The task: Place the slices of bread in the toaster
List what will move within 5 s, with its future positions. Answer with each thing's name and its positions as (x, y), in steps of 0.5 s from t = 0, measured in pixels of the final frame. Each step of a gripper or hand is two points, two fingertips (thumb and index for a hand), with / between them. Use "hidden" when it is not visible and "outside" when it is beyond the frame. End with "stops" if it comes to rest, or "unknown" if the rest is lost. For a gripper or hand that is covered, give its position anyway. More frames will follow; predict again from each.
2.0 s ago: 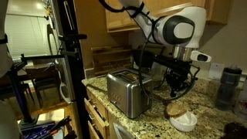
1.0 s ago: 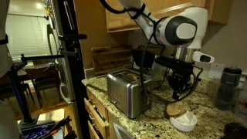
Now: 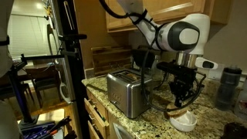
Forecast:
gripper: (179, 107)/(177, 106) (179, 110)/(177, 109) (178, 110)/(177, 109) (179, 110)/(177, 109) (180, 112)/(179, 111) (181, 114)/(179, 113) (181, 114)/(179, 113) (180, 113)/(179, 112) (179, 113)/(178, 112) (180, 114)/(178, 113) (180, 115)/(179, 114)

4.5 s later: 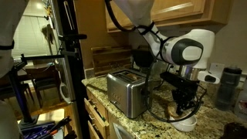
slice of bread: (177, 110) (178, 112) (179, 114) stops
gripper: (180, 114)/(178, 113) (180, 115)/(179, 114) (180, 117)/(179, 115) (183, 120)/(182, 119) (189, 116)/(187, 115) (187, 111)/(185, 110) (186, 106)/(183, 104) (188, 106)/(179, 99) (188, 108)/(175, 97) (186, 109)/(173, 98) (182, 111)/(172, 102)

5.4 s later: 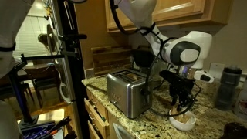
slice of bread: (180, 114) (180, 114) (183, 110) (187, 106) (191, 103) (190, 98) (184, 89) (178, 80) (173, 74) (169, 69) (165, 66)
human hand: outside outside outside outside outside outside (41, 64)/(39, 65) (32, 67)/(30, 68) outside (47, 64)/(45, 65) (38, 66)/(36, 67)
gripper: (178, 111)/(173, 105) (178, 109)/(175, 106) (181, 106)/(178, 104) (187, 100)/(184, 98) (190, 94)/(187, 91) (189, 87)/(187, 85) (183, 80)/(181, 78) (178, 71)/(176, 70) (172, 65)/(170, 64) (168, 59)/(166, 58) (164, 57)/(162, 56)

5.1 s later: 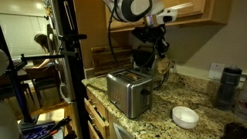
slice of bread: (164, 65) (161, 63) (156, 62) (151, 61) (147, 61) (143, 59) (139, 59) (136, 62) (132, 65) (130, 66) (129, 66)
human hand: (34, 67)/(32, 68) outside outside (42, 65)/(40, 66) outside outside outside outside outside outside outside
gripper: (163, 57)/(162, 56) (160, 55)/(158, 54) (155, 54)/(154, 53) (151, 53)/(150, 52) (148, 53)/(146, 52) (143, 51)/(141, 50) (140, 52)/(137, 51) (136, 54)/(133, 54) (133, 58)/(130, 57) (131, 58)/(129, 58) (131, 58)/(129, 58)

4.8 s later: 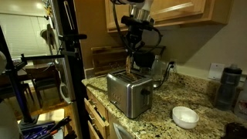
slice of bread: (129, 65) (130, 68) (131, 70) (128, 69) (127, 67) (127, 69) (128, 71) (129, 74) hidden hidden hidden
gripper: (130, 57)/(128, 56) (131, 60)/(129, 60) (133, 62)/(130, 61) (130, 61)/(127, 61) (128, 58)/(125, 58) (129, 59)/(127, 58) (130, 62)/(128, 62) (132, 65)/(130, 65) (131, 66)/(128, 66) (136, 64)/(127, 63) (140, 63)/(127, 61)

